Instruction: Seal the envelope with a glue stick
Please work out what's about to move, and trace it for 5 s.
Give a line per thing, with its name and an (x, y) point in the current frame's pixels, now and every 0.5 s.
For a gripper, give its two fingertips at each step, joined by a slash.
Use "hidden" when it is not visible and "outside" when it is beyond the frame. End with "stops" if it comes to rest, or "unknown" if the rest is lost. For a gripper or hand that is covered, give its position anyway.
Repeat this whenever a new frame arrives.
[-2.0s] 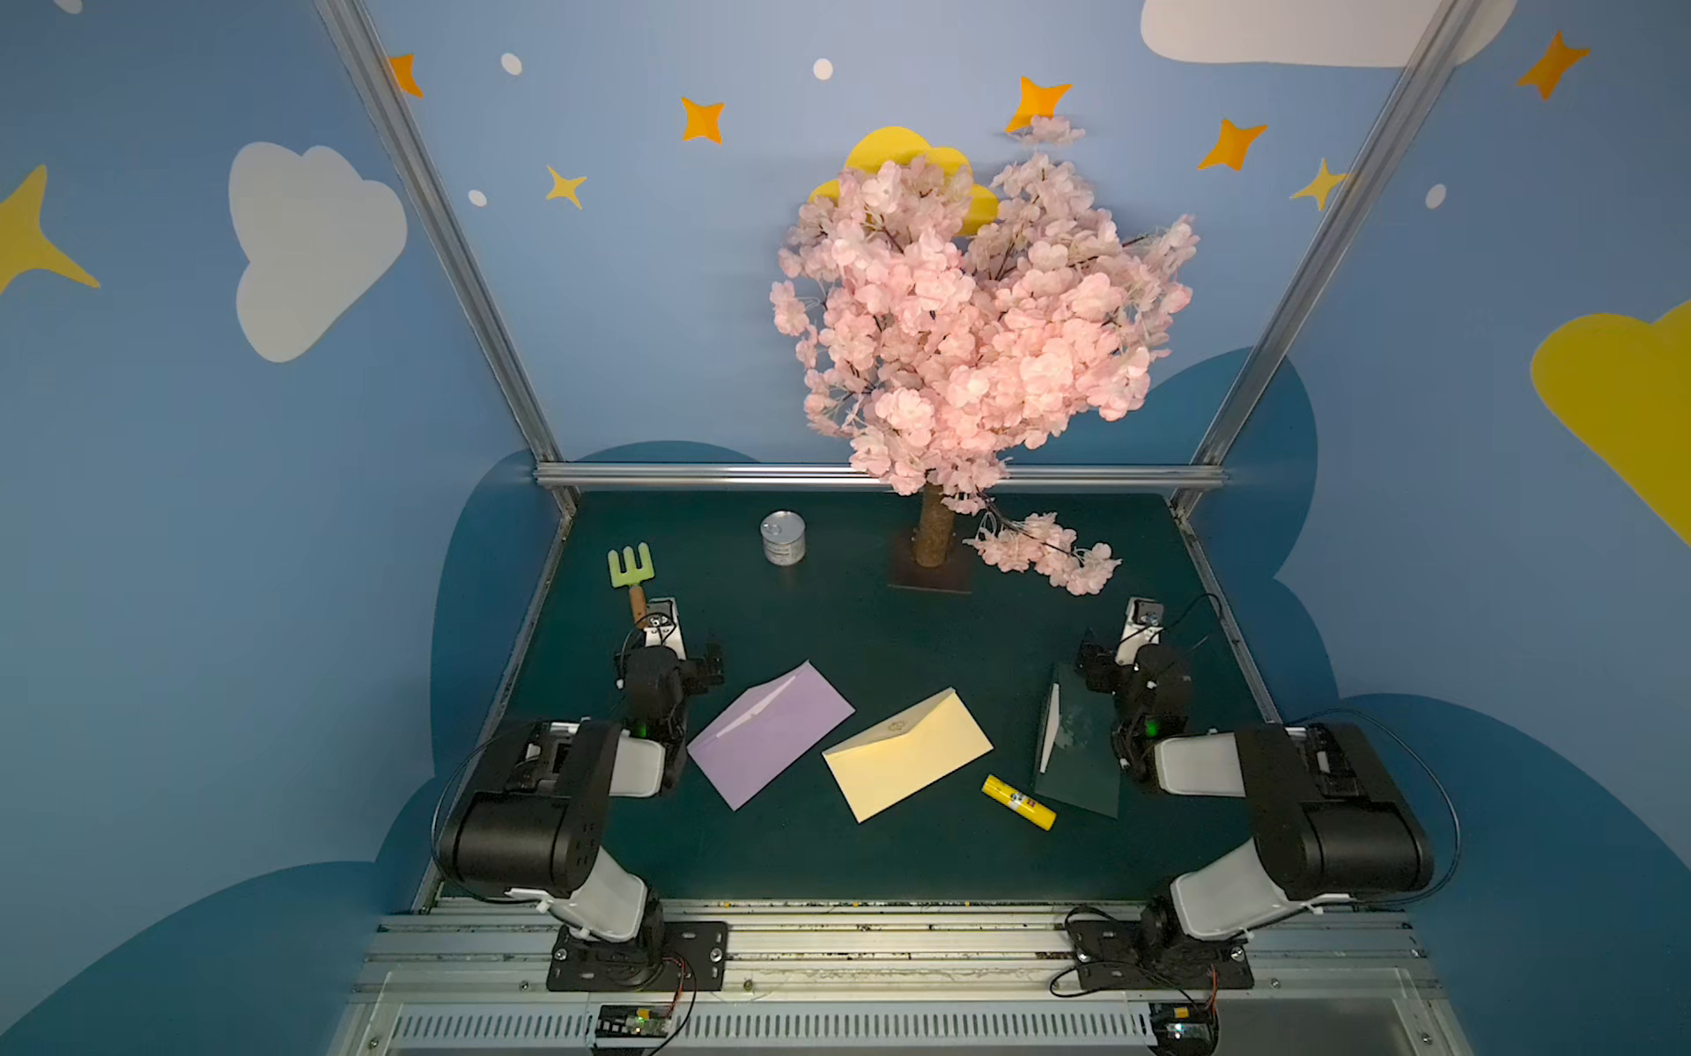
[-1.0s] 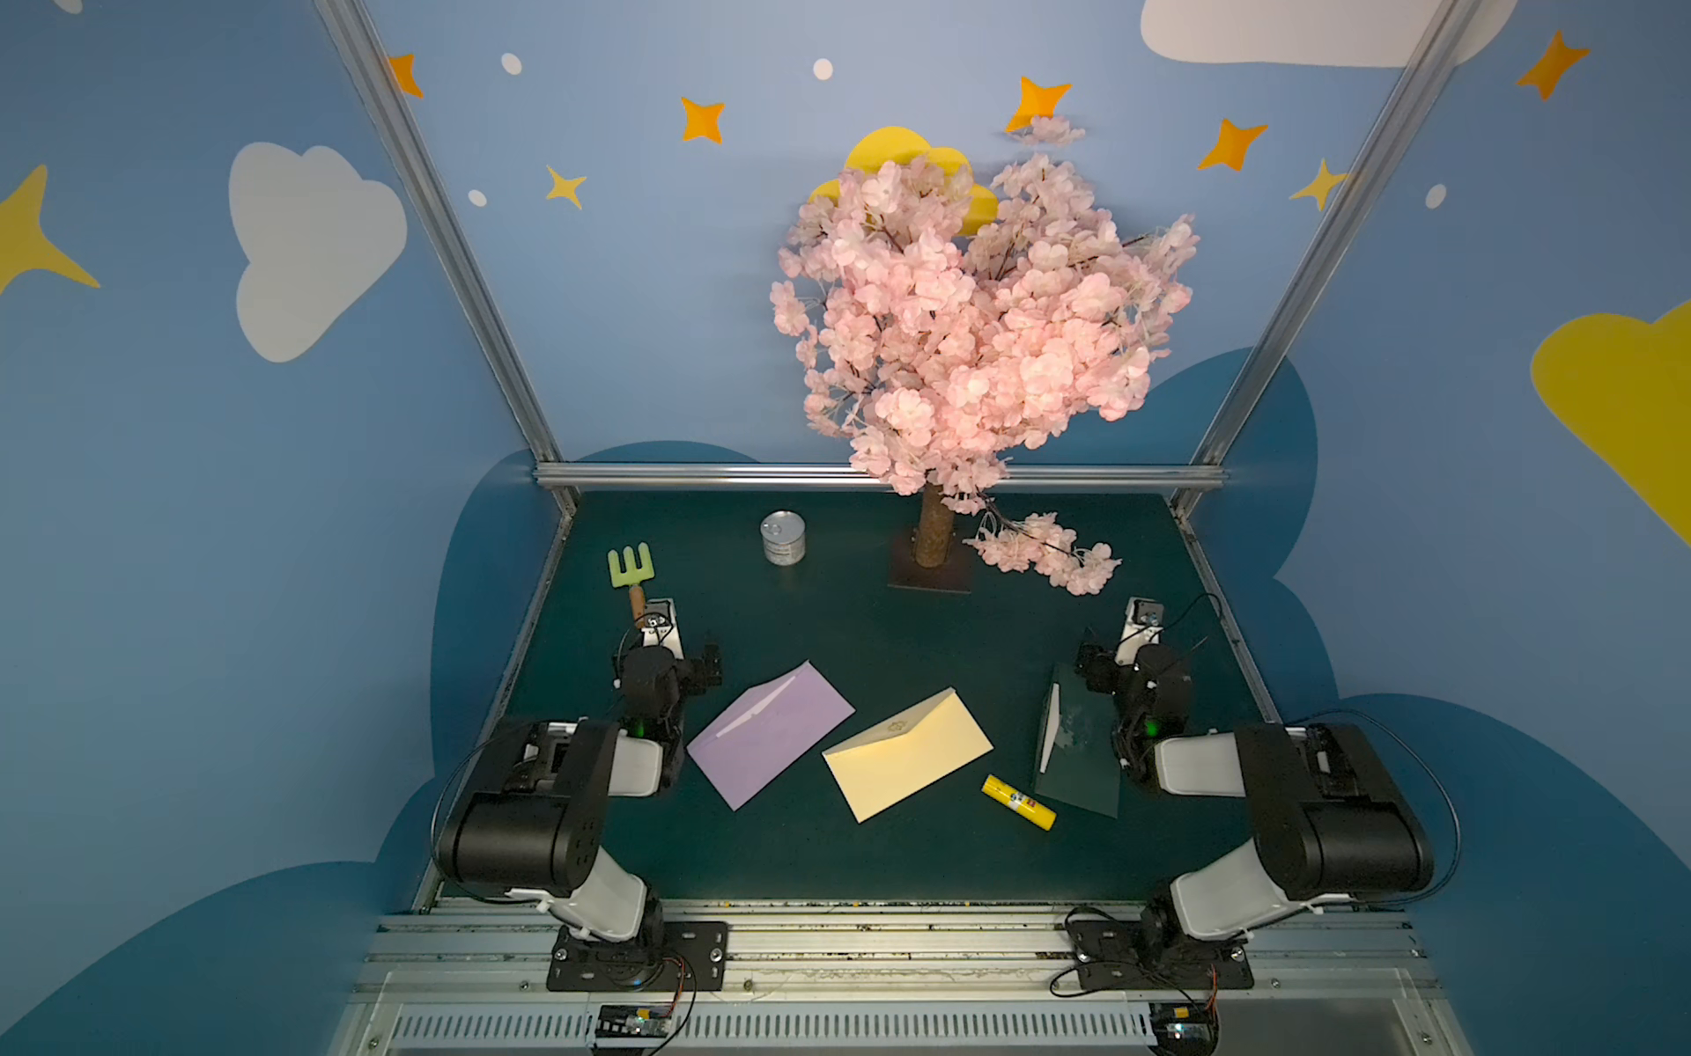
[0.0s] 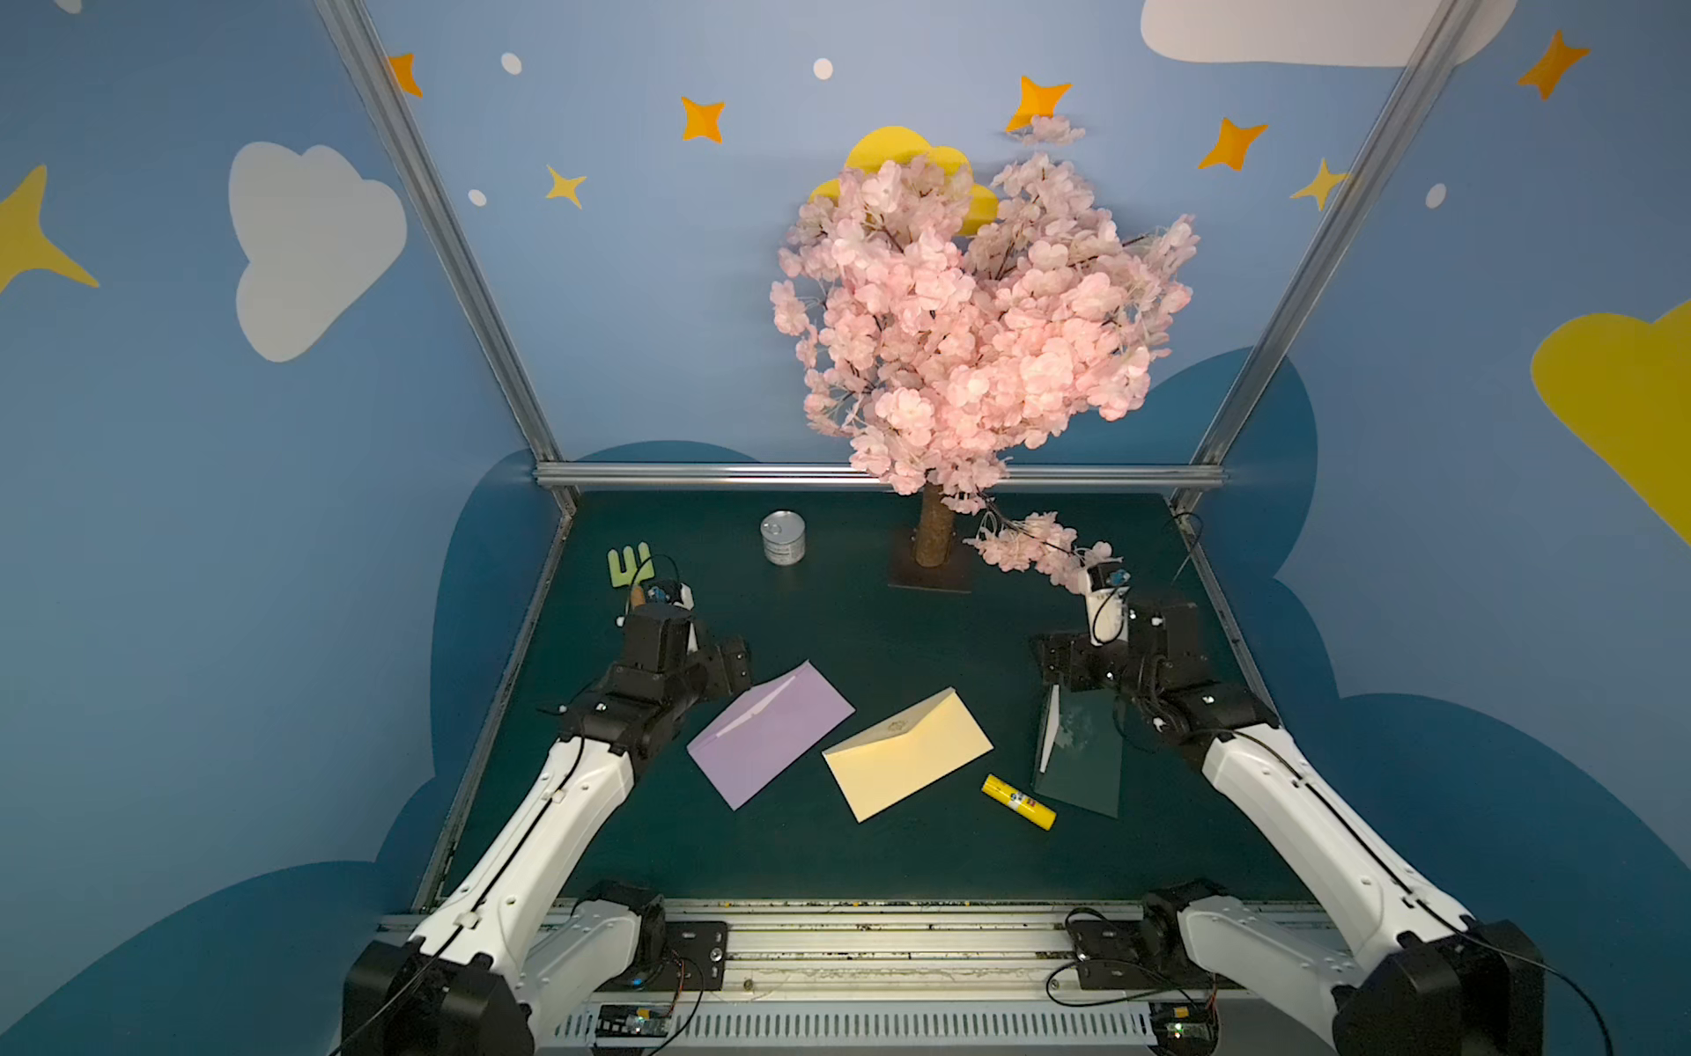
robot's left gripper: (683, 661)/(746, 649) (720, 779)/(779, 750) (748, 797)/(784, 766) (793, 770)/(809, 754) (799, 779)/(803, 776) (759, 756)/(763, 752) (762, 764)/(766, 760) (769, 774)/(773, 769) (764, 776)/(768, 771) (773, 769)/(780, 763) (779, 762)/(786, 756)
robot's right gripper: (1029, 641)/(1084, 634) (937, 730)/(981, 698) (895, 752)/(934, 725) (894, 753)/(933, 725) (901, 763)/(942, 738) (904, 763)/(946, 739) (891, 776)/(926, 749) (881, 775)/(922, 749) (873, 751)/(919, 732) (928, 709)/(983, 697) (1026, 738)/(1073, 752)

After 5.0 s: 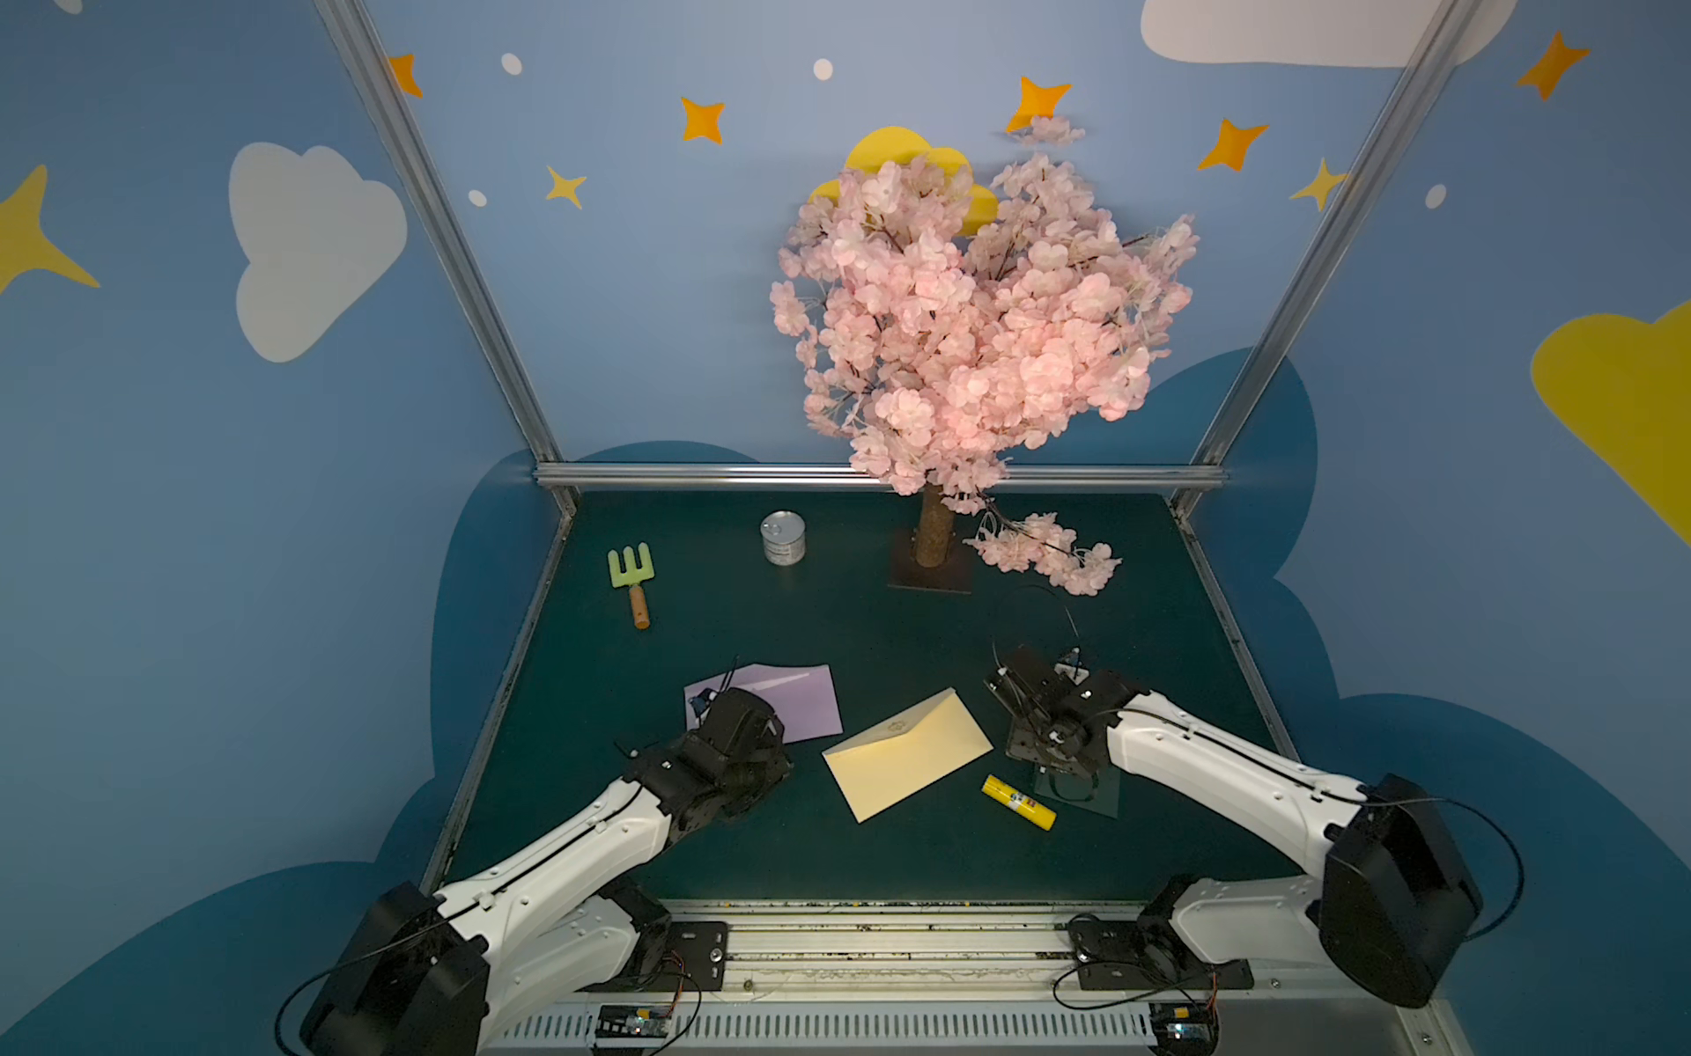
robot's left gripper: (779, 762)/(786, 756) (774, 761)/(781, 754) (771, 761)/(778, 755) (770, 761)/(778, 754) (769, 760)/(777, 752) (770, 758)/(778, 750) (773, 754)/(782, 746) (796, 758)/(814, 748) stops
robot's right gripper: (1026, 738)/(1073, 752) (1023, 750)/(1054, 759) (1032, 753)/(1032, 753) (1035, 711)/(1035, 711) (1015, 708)/(1015, 708) (1003, 692)/(1017, 705) (960, 682)/(1004, 698) (972, 758)/(1027, 755) (964, 788)/(1015, 777) (981, 819)/(1029, 807) (1001, 827)/(1026, 824)

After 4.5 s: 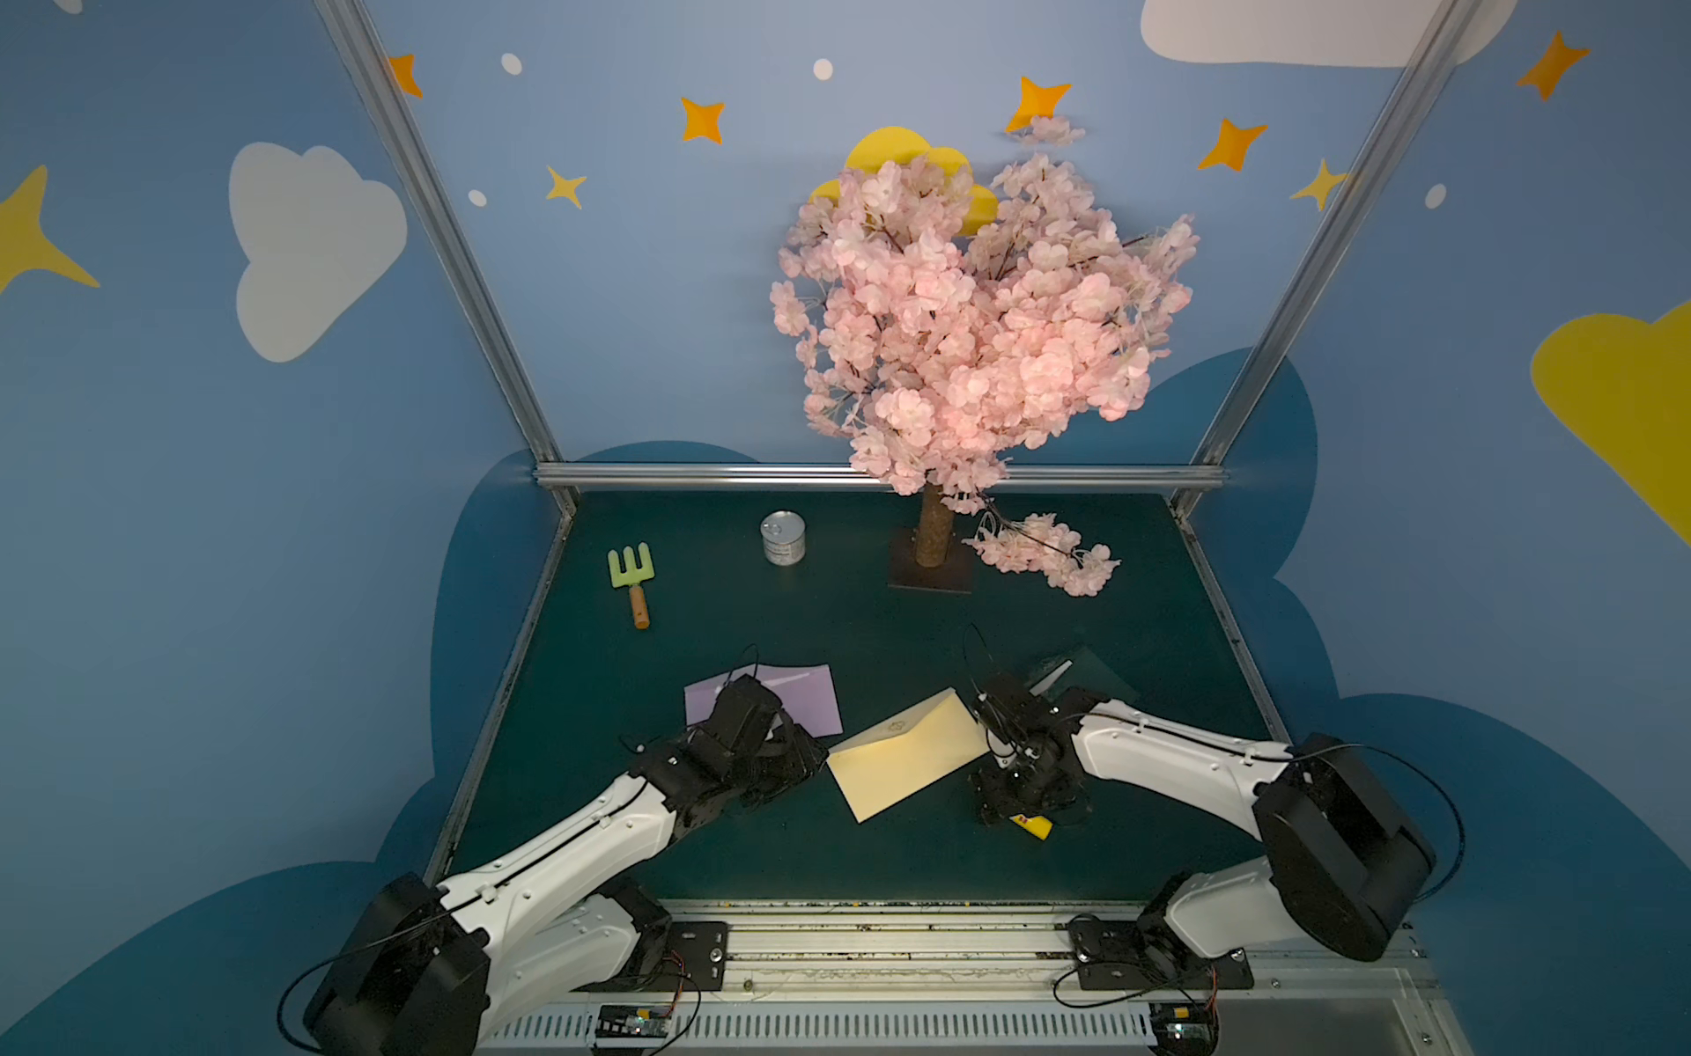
yellow glue stick: (1015, 813) (1011, 814) (1007, 815) (1004, 816) (1004, 816) (1004, 816) (1000, 816) (980, 761) (957, 693) (938, 681) (938, 681)
yellow glue cap: (1038, 826) (1027, 832) (1016, 838) (1007, 842) (1007, 842) (1007, 842) (1002, 844) (976, 789) (945, 719) (927, 708) (927, 710)
robot's left gripper: (802, 764)/(827, 750) (802, 763)/(827, 749) (804, 764)/(830, 751) (802, 763)/(829, 749) (802, 763)/(828, 749) (801, 763)/(827, 748) (800, 763)/(826, 748) (810, 750)/(849, 735) (903, 713)/(937, 719) (939, 727)/(956, 733) (941, 720)/(955, 724)
robot's right gripper: (981, 819)/(1029, 807) (1001, 827)/(1026, 824) (993, 822)/(1025, 824) (989, 799)/(1017, 799) (986, 801)/(1018, 800) (988, 809)/(1014, 808) (993, 813)/(1007, 813) (992, 759)/(1007, 763) (948, 682)/(957, 688) (933, 668)/(940, 674) (933, 669)/(939, 675)

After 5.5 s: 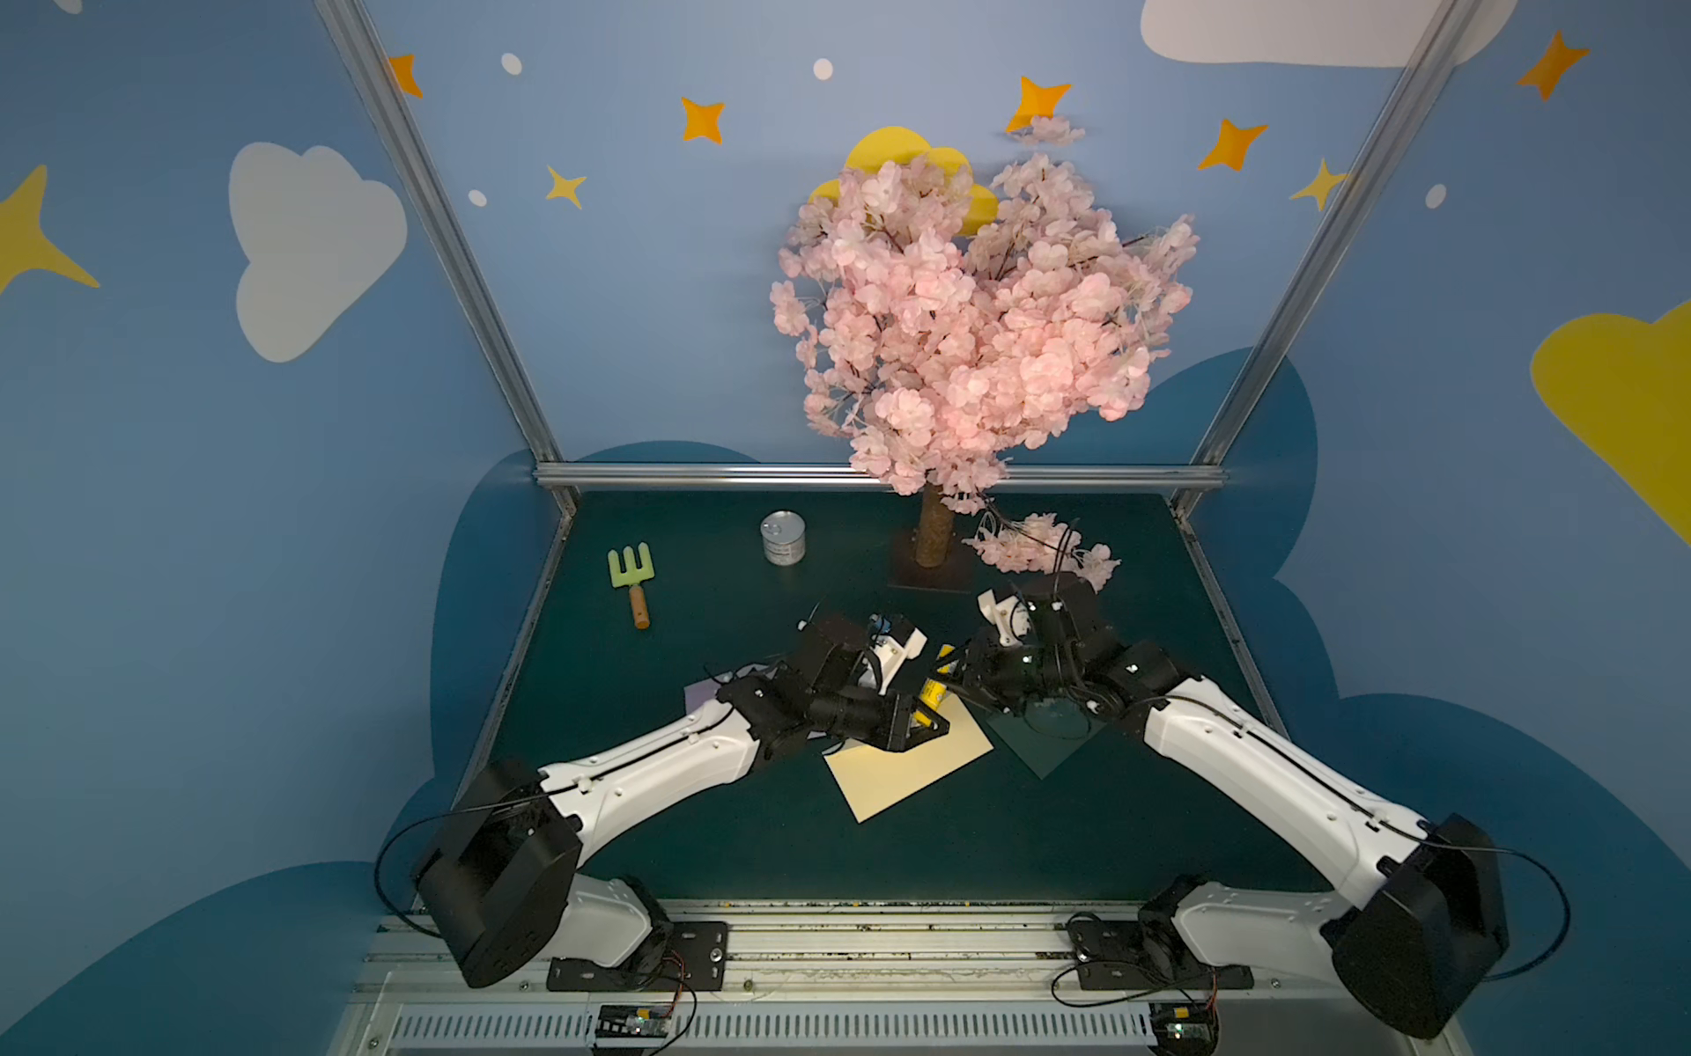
yellow glue stick: (935, 684) (952, 676) (973, 663) (980, 667) (984, 676) (993, 684) (1000, 688) (1008, 687) (1009, 686) (995, 692) (991, 694)
yellow glue cap: (922, 713) (907, 715) (889, 715) (859, 730) (826, 747) (814, 760) stops
robot's left gripper: (935, 722)/(945, 725) (928, 726)/(937, 730) (918, 721)/(923, 727) (829, 712)/(840, 714) (786, 754)/(797, 756) (810, 745)/(836, 751) (794, 763)/(839, 774) (748, 735)/(804, 741) (880, 690)/(937, 717) (964, 696)/(1011, 724) (987, 704)/(1003, 713)
robot's right gripper: (932, 670)/(941, 678) (929, 671)/(937, 677) (973, 644)/(981, 650) (979, 657)/(988, 664) (977, 671)/(986, 678) (987, 673)/(996, 680) (994, 678)/(1003, 685) (999, 677)/(1008, 683) (1007, 676)/(1017, 683) (983, 680)/(992, 686) (978, 685)/(987, 691)

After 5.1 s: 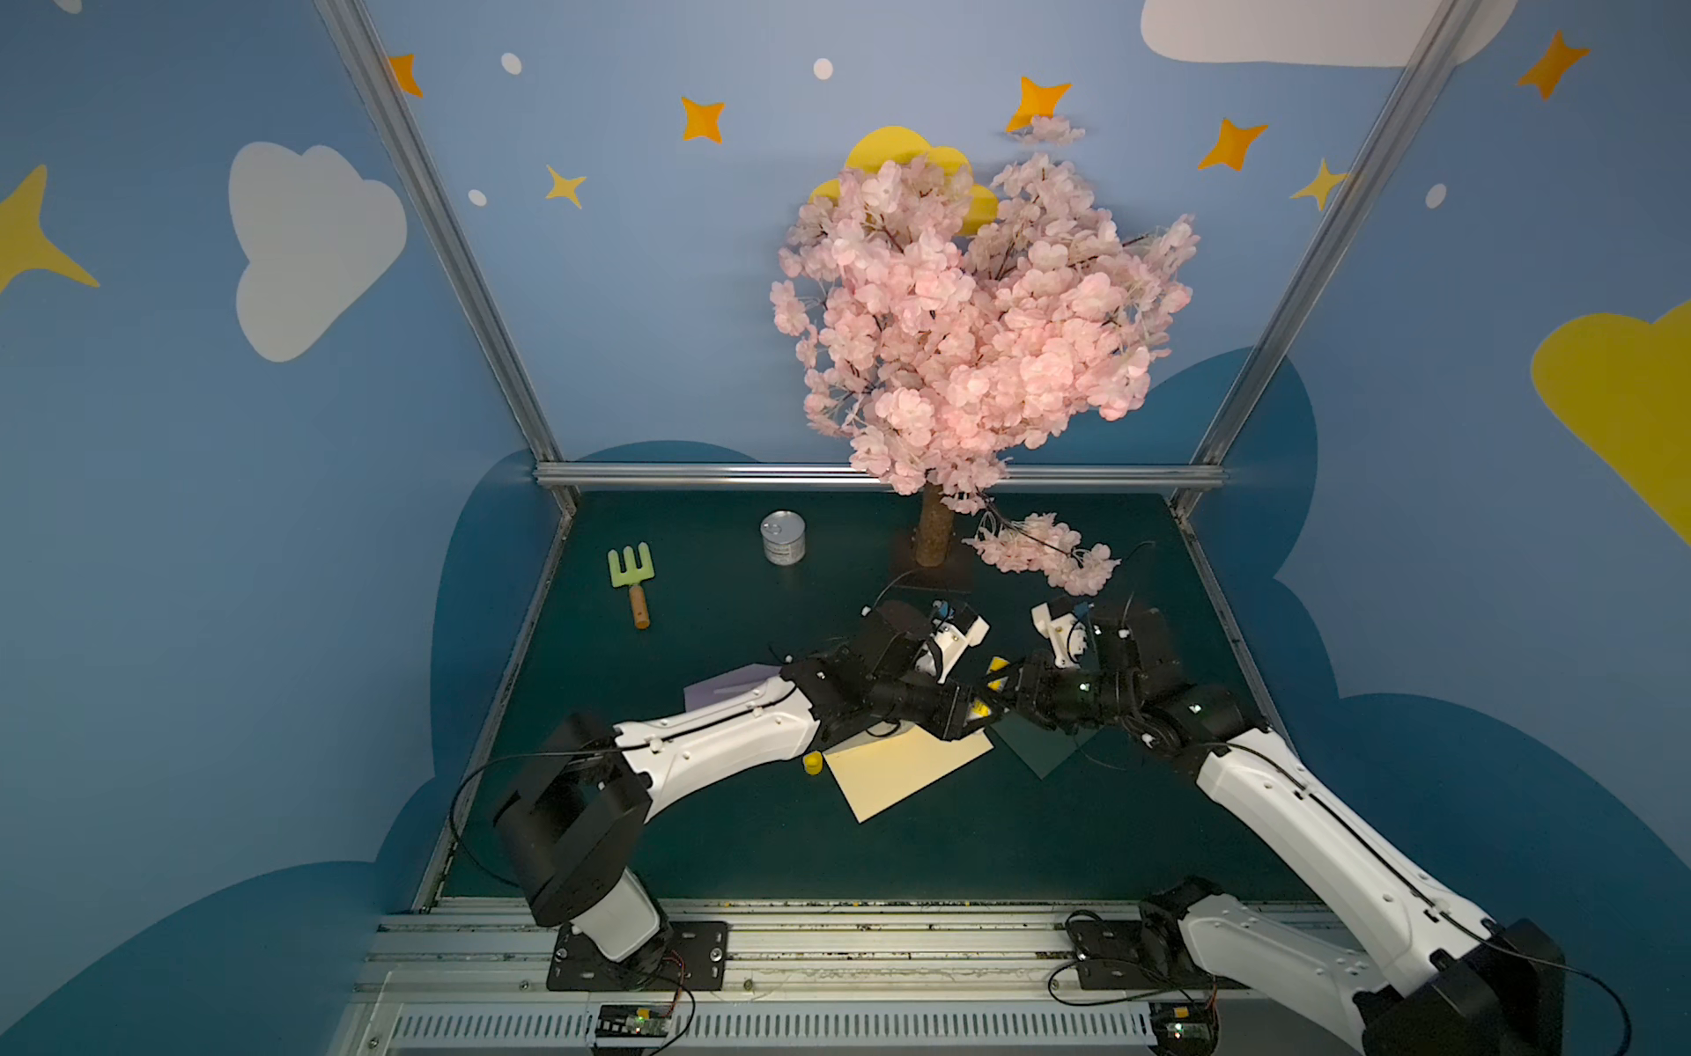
robot's right gripper: (979, 685)/(988, 690) (983, 669)/(1009, 686) (1002, 660)/(1008, 665) (1002, 660)/(1008, 665) (994, 660)/(1007, 665) (994, 649)/(1023, 663) (1001, 642)/(1004, 647) (999, 648)/(1003, 654) (995, 657)/(1000, 661) stops

